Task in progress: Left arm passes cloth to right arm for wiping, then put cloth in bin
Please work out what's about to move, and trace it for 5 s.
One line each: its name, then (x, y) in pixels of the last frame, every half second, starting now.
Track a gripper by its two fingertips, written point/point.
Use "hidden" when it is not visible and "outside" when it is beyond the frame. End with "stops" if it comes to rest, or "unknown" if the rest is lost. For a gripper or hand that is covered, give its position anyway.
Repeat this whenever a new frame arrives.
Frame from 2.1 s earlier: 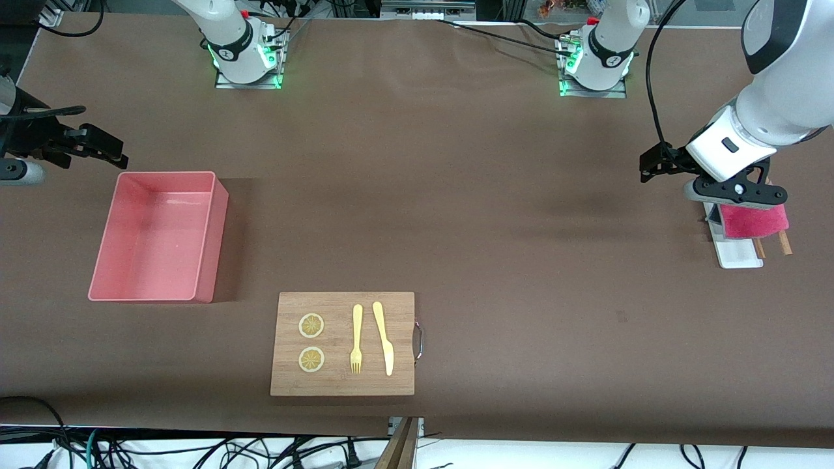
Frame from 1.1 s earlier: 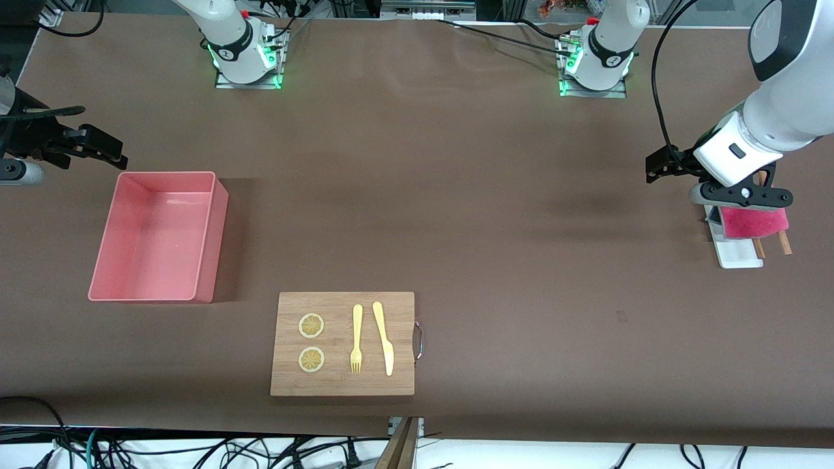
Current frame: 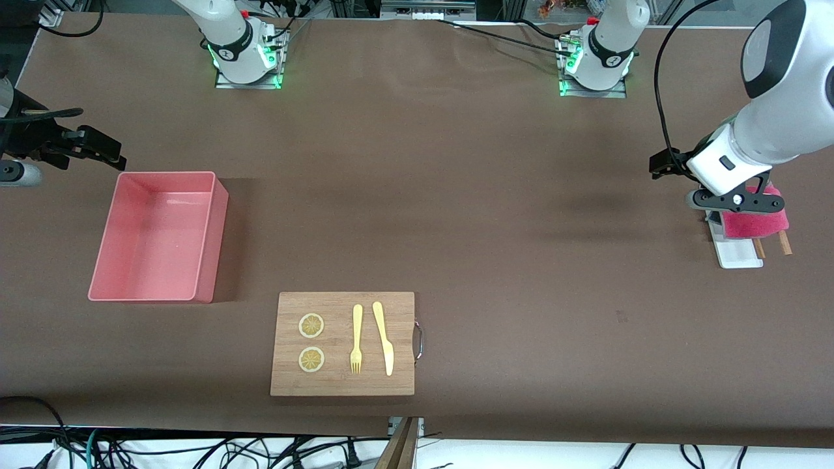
pink cloth: (753, 212) (753, 212) (753, 212) (753, 212) (753, 212) (753, 212) (752, 212) (752, 213) (740, 215) (565, 213) (519, 199)
robot's left gripper: (656, 174)/(704, 178) (682, 193)/(734, 191) (709, 219)/(758, 205) (715, 243)/(747, 223) (730, 241)/(750, 223) (732, 234)/(739, 227) (734, 231)/(735, 230) (726, 234)/(726, 233) (700, 216)/(700, 216) (619, 187)/(620, 187) (526, 169)/(527, 169)
robot's right gripper: (70, 165)/(122, 166) (69, 165)/(122, 166) (69, 165)/(122, 166) (69, 165)/(121, 166) (69, 165)/(121, 166) (69, 165)/(121, 166) (70, 165)/(121, 166) (70, 165)/(122, 166) (71, 168)/(122, 169) (96, 153)/(146, 147) (188, 154)/(220, 118)

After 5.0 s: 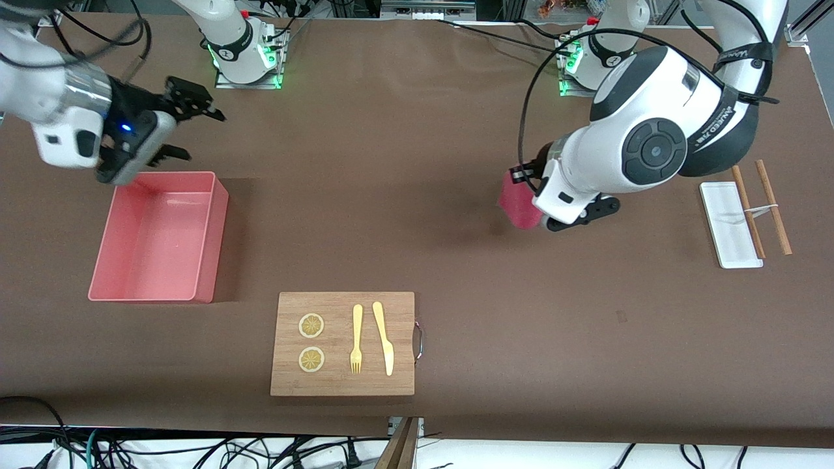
pink cloth: (521, 199) (433, 195) (398, 179) (383, 174) (379, 170) (348, 180) (304, 194) (275, 201) (262, 227) (290, 239) (339, 237)
robot's left gripper: (527, 169)/(528, 169) (437, 156)/(438, 156) (368, 133)/(369, 133) (363, 132)/(364, 132) (363, 132)/(364, 132) (361, 134)/(368, 132) (390, 162)/(424, 154) (475, 195)/(516, 191) (556, 192)/(605, 193) (658, 181)/(711, 185) (670, 161)/(722, 166)
robot's right gripper: (187, 153)/(219, 118) (295, 190)/(311, 147) (352, 181)/(366, 138) (361, 177)/(376, 138) (370, 164)/(373, 157) (340, 171)/(340, 171) (297, 173)/(298, 173) (270, 184)/(270, 184) (256, 214)/(257, 214) (288, 228)/(289, 228) (348, 220)/(349, 220)

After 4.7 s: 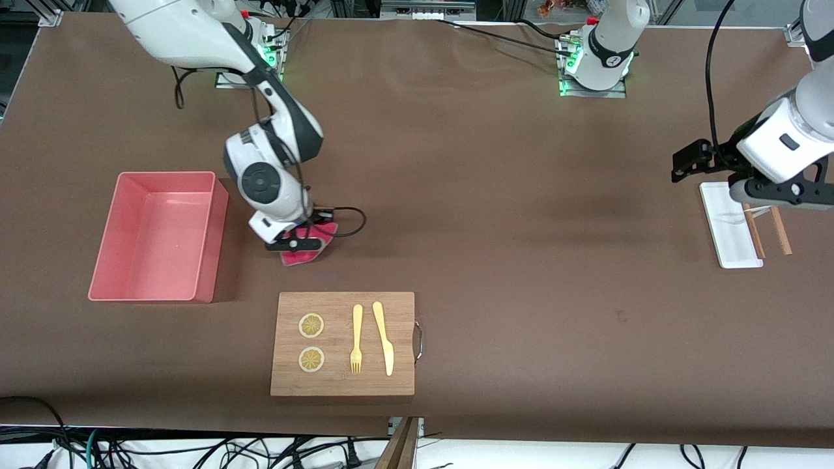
pink cloth: (306, 242) (361, 233) (415, 223) (405, 223) (377, 226) (275, 233) (228, 226) (182, 218) (158, 218) (174, 230) (180, 234)
robot's left gripper: (675, 176)/(727, 181) (667, 163)/(719, 169) (664, 169)/(715, 174) (661, 169)/(713, 175) stops
robot's right gripper: (314, 224)/(315, 224) (376, 217)/(377, 217) (429, 208)/(430, 208) (420, 209)/(420, 210) (357, 229)/(358, 229) (259, 239)/(259, 239) (214, 234)/(215, 233) (161, 207)/(162, 207) (141, 208)/(153, 207) (94, 202)/(140, 198) (62, 144)/(115, 143)

